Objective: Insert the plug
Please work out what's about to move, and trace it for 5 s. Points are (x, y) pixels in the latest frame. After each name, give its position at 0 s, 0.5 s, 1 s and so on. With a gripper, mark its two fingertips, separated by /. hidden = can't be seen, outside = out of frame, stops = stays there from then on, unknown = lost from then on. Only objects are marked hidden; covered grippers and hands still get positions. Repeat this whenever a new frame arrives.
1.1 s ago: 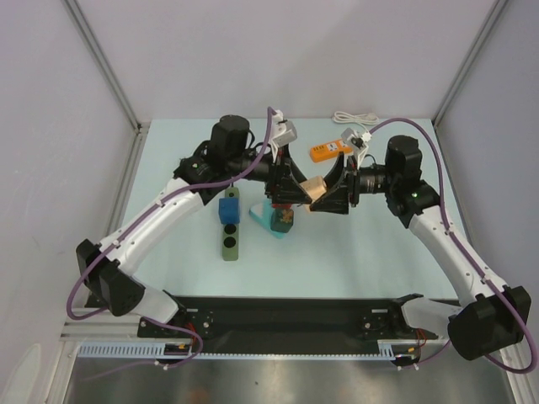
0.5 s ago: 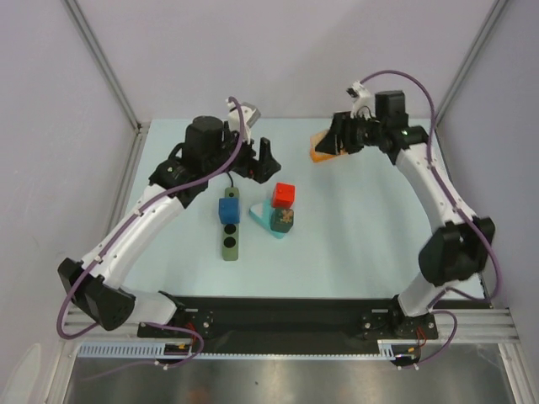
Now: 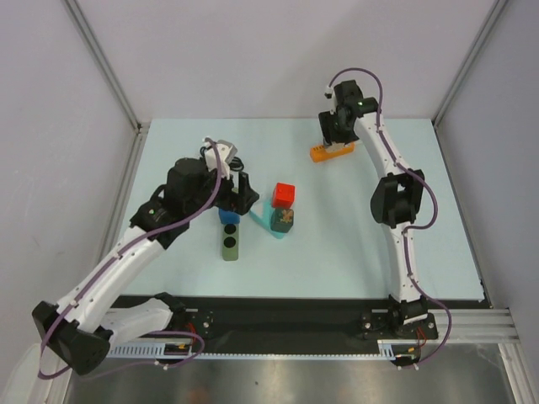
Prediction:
beige cube plug adapter: (335, 143) (349, 162) hidden (357, 139) (357, 166) (364, 163) (341, 152) (342, 167) (344, 175) stops
orange power strip: (332, 150) (332, 150) (332, 150) (331, 154) (325, 179) stops
robot's left gripper: (234, 184)/(258, 195) (255, 152)/(277, 159) (282, 131)/(294, 134) (288, 132)/(295, 132) (294, 139)/(301, 139) (291, 145)/(298, 147) (237, 179)/(248, 182) (226, 203)/(240, 208) stops
robot's right gripper: (327, 147)/(344, 143) (341, 157)/(357, 155) (354, 123)/(368, 126) (350, 135)/(362, 139) (349, 165)/(363, 167) (356, 170)/(372, 170) (333, 156)/(349, 153) (333, 172)/(350, 169) (337, 179)/(353, 177) (336, 178)/(353, 176) (336, 174)/(352, 172)

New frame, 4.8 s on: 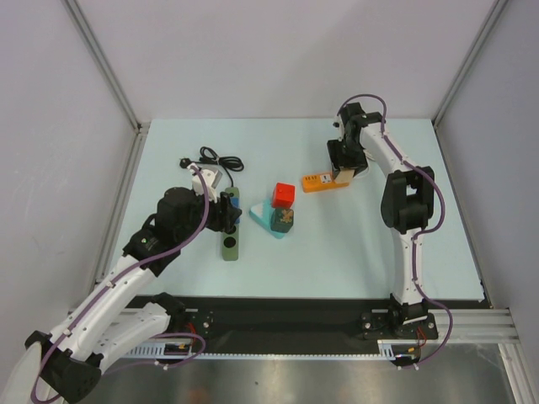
robot's left gripper: (225, 204)/(240, 210) (225, 204)/(240, 210) (225, 204)/(241, 210) (225, 204)/(241, 210) (225, 204)/(241, 210) (225, 204)/(241, 210) (225, 204)/(241, 210) (224, 204)/(241, 210) (223, 203)/(242, 210) (218, 175)/(246, 186) (211, 171)/(238, 185)
robot's right gripper: (336, 177)/(352, 176) (336, 172)/(353, 171) (336, 175)/(353, 174) (335, 178)/(351, 176) (335, 179)/(351, 177) (334, 179)/(351, 178) (334, 180)/(350, 178) (325, 178)/(350, 174) (332, 166)/(360, 163) (341, 170)/(371, 171) (341, 175)/(368, 177)

